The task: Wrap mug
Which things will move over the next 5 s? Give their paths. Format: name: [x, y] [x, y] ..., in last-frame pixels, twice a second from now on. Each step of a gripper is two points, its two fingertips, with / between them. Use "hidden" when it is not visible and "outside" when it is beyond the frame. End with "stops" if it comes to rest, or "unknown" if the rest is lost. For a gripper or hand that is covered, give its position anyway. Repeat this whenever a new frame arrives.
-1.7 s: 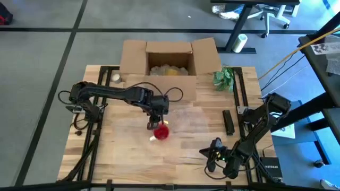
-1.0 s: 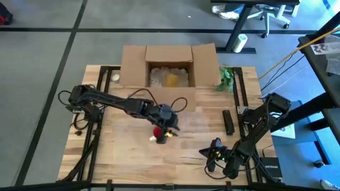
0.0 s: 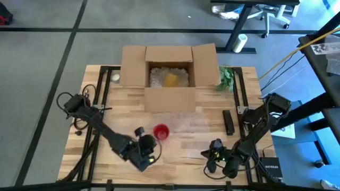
clear bubble wrap sheet: [161, 138] [161, 138] [161, 138] [161, 138] [161, 138] [161, 138] [156, 138] [147, 139] [144, 140] stops
left gripper: [153, 147]/[155, 143] [143, 147]/[142, 143] [135, 147]/[133, 143] [135, 143]/[134, 139] [135, 142]/[135, 138] [135, 142]/[135, 139] [136, 143]/[136, 140] [137, 145]/[137, 141] stops
right gripper: [201, 154]/[201, 152] [205, 156]/[205, 154] [208, 158]/[208, 156] [212, 159]/[212, 157] [210, 157]/[212, 153] [202, 151]/[204, 147] [184, 142]/[185, 140] [162, 137]/[162, 135] [153, 140]/[152, 137] [152, 142]/[151, 138] [156, 138]/[155, 134]

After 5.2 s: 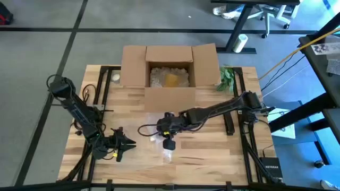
red mug with white handle: [160, 132] [160, 132] [161, 134] [163, 144] [163, 149] stops
clear bubble wrap sheet: [144, 140] [144, 140] [144, 142] [146, 150] [145, 154] stops
left gripper: [137, 146]/[137, 142] [134, 149]/[134, 146] [133, 149]/[133, 146] [133, 145]/[133, 141] [135, 140]/[135, 135] [140, 140]/[140, 136] [150, 142]/[150, 138] [155, 144]/[155, 140] [149, 150]/[149, 146] [137, 141]/[136, 137] [145, 142]/[144, 137]
right gripper: [158, 136]/[158, 131] [159, 136]/[159, 128] [159, 137]/[159, 131] [161, 146]/[160, 141] [161, 149]/[160, 144] [160, 149]/[159, 144] [159, 148]/[158, 143] stops

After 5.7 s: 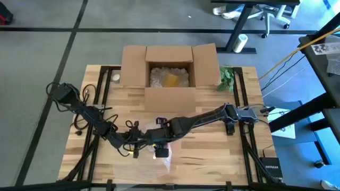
clear bubble wrap sheet: [144, 154] [145, 155] [147, 156] [147, 156] [147, 156] [147, 157] [147, 157] [148, 157] [150, 158] stops
left gripper: [155, 143]/[154, 138] [157, 146]/[157, 142] [155, 148]/[155, 144] [146, 151]/[146, 147] [137, 153]/[137, 150] [133, 153]/[132, 149] [128, 152]/[126, 147] [132, 151]/[131, 147] [142, 150]/[142, 146] [152, 148]/[152, 146] [150, 150]/[151, 147]

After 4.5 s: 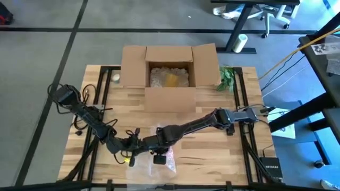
left gripper: [152, 148]/[152, 146] [150, 150]/[151, 147] [131, 144]/[131, 142] [123, 153]/[122, 150] [118, 166]/[117, 161] [132, 161]/[131, 157] [145, 156]/[145, 153] [156, 151]/[156, 148] [154, 147]/[154, 144] [146, 145]/[146, 143] [128, 144]/[128, 142]

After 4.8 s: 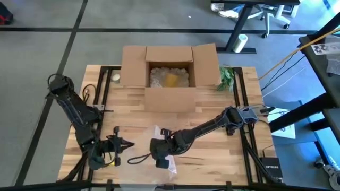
clear bubble wrap sheet: [149, 159] [148, 159] [149, 159] [157, 158] [163, 158] [165, 157] [168, 157] stops
left gripper: [134, 145]/[134, 144] [117, 142]/[117, 140] [123, 158]/[123, 154] [143, 159]/[143, 157] [150, 155]/[150, 153] [144, 153]/[143, 151] [137, 152]/[137, 149] [139, 150]/[138, 148] [149, 146]/[148, 144] [154, 150]/[154, 146] [153, 153]/[153, 147]

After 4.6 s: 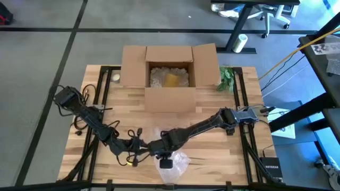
left gripper: [155, 152]/[155, 146] [153, 154]/[153, 147] [151, 155]/[151, 148] [146, 157]/[146, 154] [145, 156]/[146, 153] [145, 154]/[145, 151] [145, 153]/[145, 149] [151, 153]/[150, 148] [155, 152]/[154, 147] [155, 152]/[154, 147] [150, 153]/[149, 150]

